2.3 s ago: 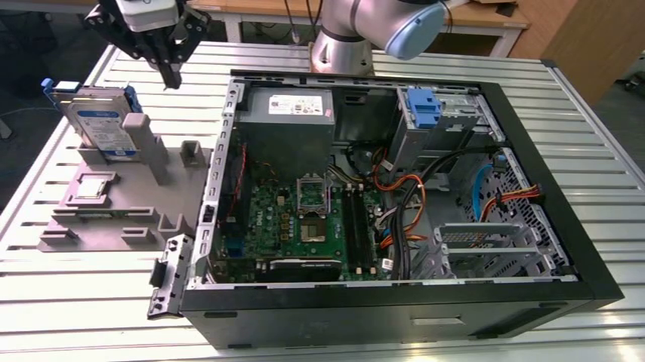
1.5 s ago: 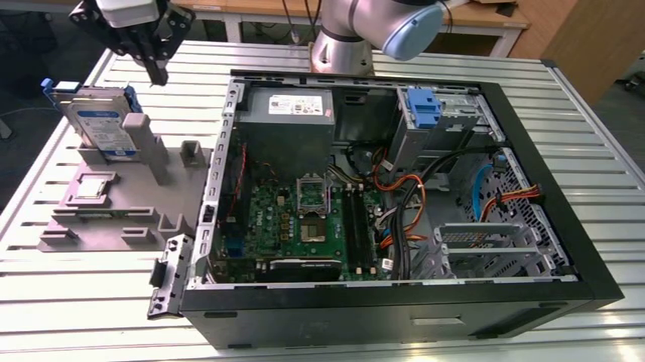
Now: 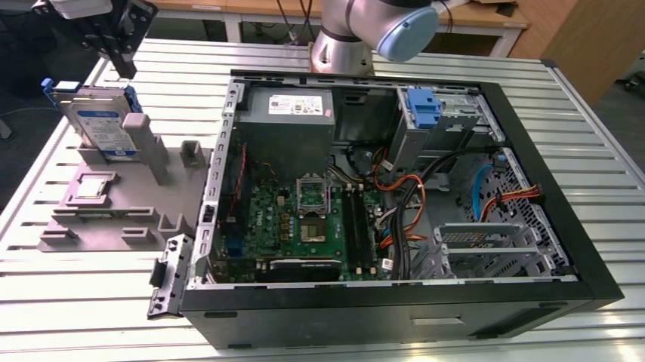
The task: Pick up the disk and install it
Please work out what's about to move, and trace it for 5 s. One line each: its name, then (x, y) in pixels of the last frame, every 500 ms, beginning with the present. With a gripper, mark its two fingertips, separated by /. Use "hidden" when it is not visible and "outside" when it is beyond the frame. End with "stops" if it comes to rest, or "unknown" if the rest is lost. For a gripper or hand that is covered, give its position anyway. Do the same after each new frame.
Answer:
gripper: (129, 80)/(129, 80) (117, 79)/(117, 79) (103, 79)/(103, 79) (89, 80)/(89, 80) (75, 81)/(74, 81) (64, 81)/(64, 81) stops

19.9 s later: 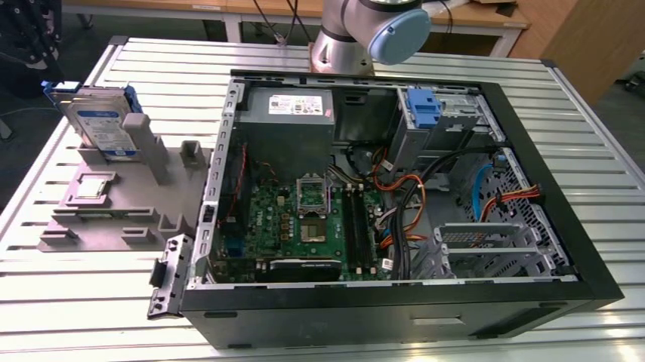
gripper: (55, 86)/(55, 86) (55, 86)/(55, 86) (55, 86)/(55, 86) (57, 87)/(57, 87) (58, 88)/(58, 88) (59, 87)/(59, 87) (62, 85)/(58, 90) (66, 82)/(54, 95) (71, 81)/(54, 100) stops

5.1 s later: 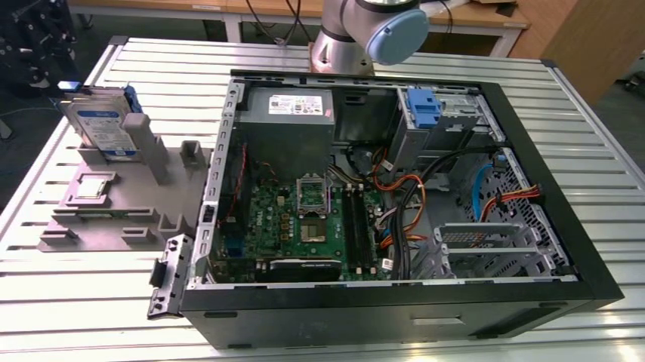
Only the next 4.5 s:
gripper: (72, 83)/(56, 103) (72, 87)/(56, 107) (74, 90)/(59, 110) (77, 95)/(63, 114) (80, 99)/(66, 119) (80, 101)/(67, 120) stops

